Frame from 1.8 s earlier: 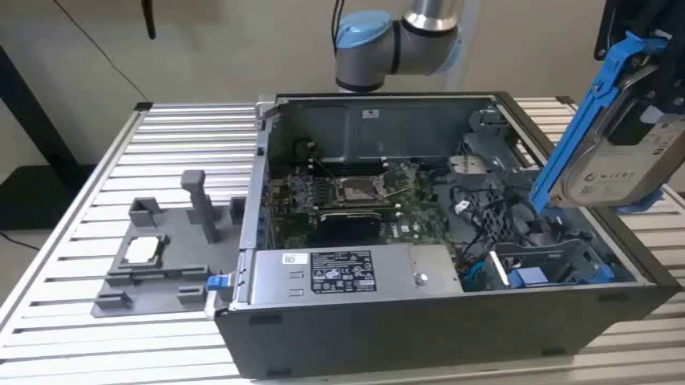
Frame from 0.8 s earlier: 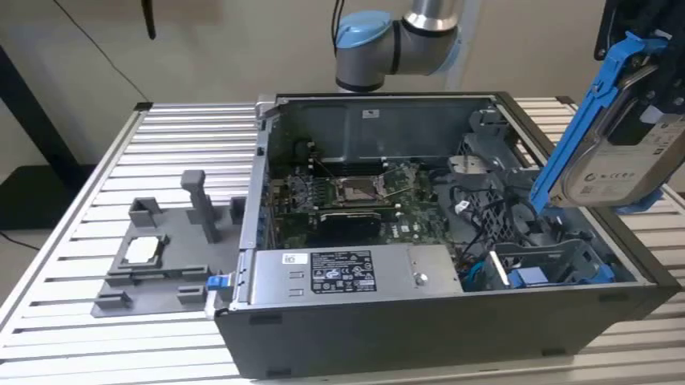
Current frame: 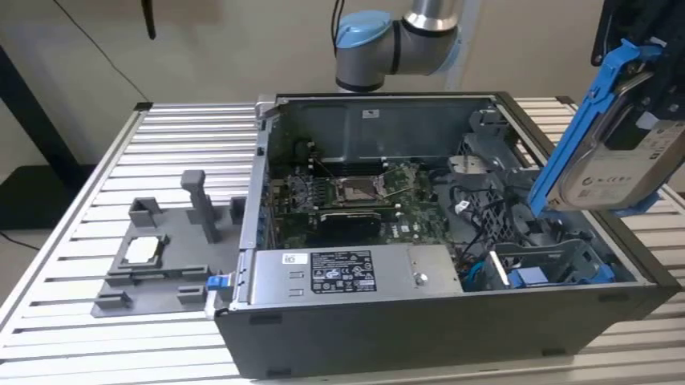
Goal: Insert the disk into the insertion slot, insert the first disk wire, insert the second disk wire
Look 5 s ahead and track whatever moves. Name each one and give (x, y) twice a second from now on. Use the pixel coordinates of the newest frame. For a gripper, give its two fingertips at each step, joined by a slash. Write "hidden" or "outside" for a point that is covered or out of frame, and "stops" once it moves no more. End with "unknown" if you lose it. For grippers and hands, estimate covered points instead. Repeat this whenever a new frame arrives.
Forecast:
hard disk in blue caddy: (634, 137) (629, 143) (624, 149) (619, 156) (614, 163) (609, 169) (603, 178) (598, 187) (593, 192) (586, 202) (581, 209)
gripper: (597, 133)/(615, 149) (593, 139)/(610, 155) (590, 144)/(607, 160) (588, 147)/(604, 164) (583, 154)/(600, 170) (578, 162)/(594, 179) (573, 170)/(588, 187) (568, 177)/(582, 194) (563, 184)/(577, 201) (558, 191)/(572, 208) (554, 197)/(567, 214)

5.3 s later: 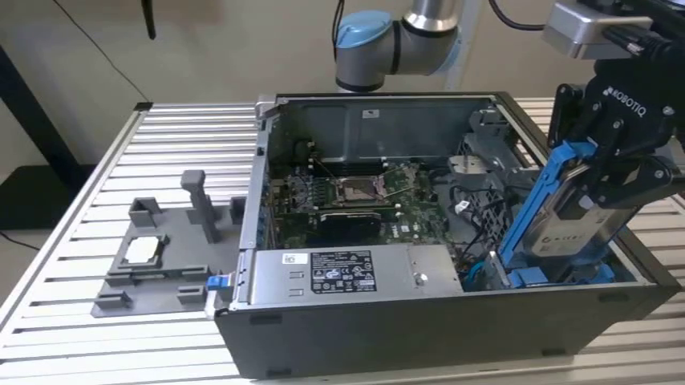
hard disk in blue caddy: (578, 212) (573, 220) (569, 226) (565, 231) (555, 247) (533, 278) (524, 290) stops
gripper: (552, 200)/(565, 217) (548, 206)/(560, 223) (544, 212)/(556, 229) (541, 218)/(552, 235) (539, 217)/(553, 236) (541, 211)/(557, 234) (548, 203)/(565, 226) (556, 201)/(574, 223) (555, 196)/(573, 218) (555, 191)/(573, 212) (554, 187)/(572, 207)

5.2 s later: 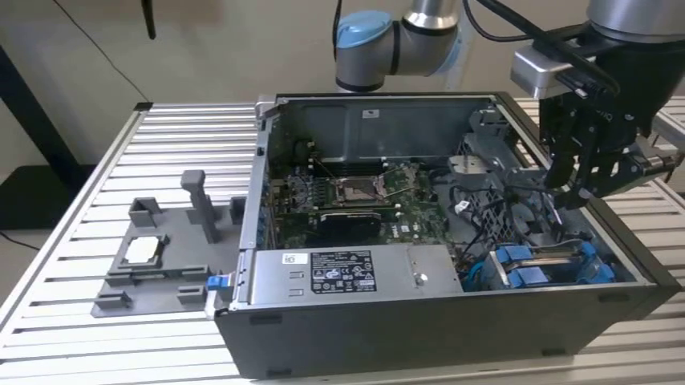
gripper: (552, 187)/(571, 206) (550, 187)/(570, 206) (552, 190)/(573, 210) (553, 191)/(573, 211) (553, 192)/(570, 209) (558, 198)/(564, 204) (556, 199)/(562, 205) (557, 201)/(563, 207) (560, 205)/(566, 211) (564, 209)/(570, 215) (564, 212)/(570, 218)

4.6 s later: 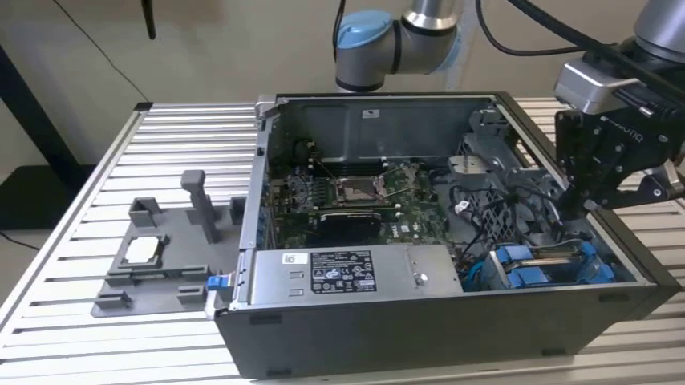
gripper: (565, 210)/(571, 216) (564, 213)/(570, 219) (564, 216)/(570, 222) (563, 220)/(569, 226) (560, 224)/(565, 230) (559, 228)/(564, 234) (559, 231)/(564, 237) (560, 233)/(564, 240) stops

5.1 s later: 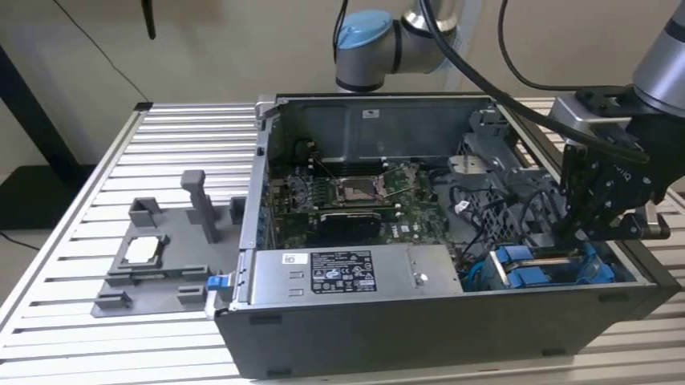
gripper: (561, 238)/(565, 245) (559, 239)/(563, 246) (557, 241)/(561, 248) (559, 242)/(562, 248) (561, 238)/(565, 245) (560, 240)/(564, 247) (561, 243)/(565, 249) (560, 244)/(564, 251) (564, 229)/(574, 246) (567, 222)/(577, 239) (567, 220)/(578, 237)

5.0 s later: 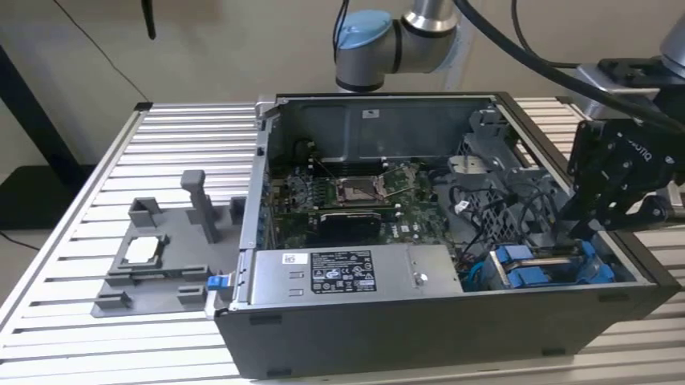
gripper: (567, 220)/(578, 237) (563, 216)/(573, 233) (557, 213)/(567, 230) (555, 212)/(565, 228) (555, 212)/(565, 228) (553, 210)/(564, 227) (549, 206)/(558, 222) (544, 202)/(553, 218) (540, 198)/(549, 214) (534, 195)/(543, 211) (527, 194)/(535, 210)

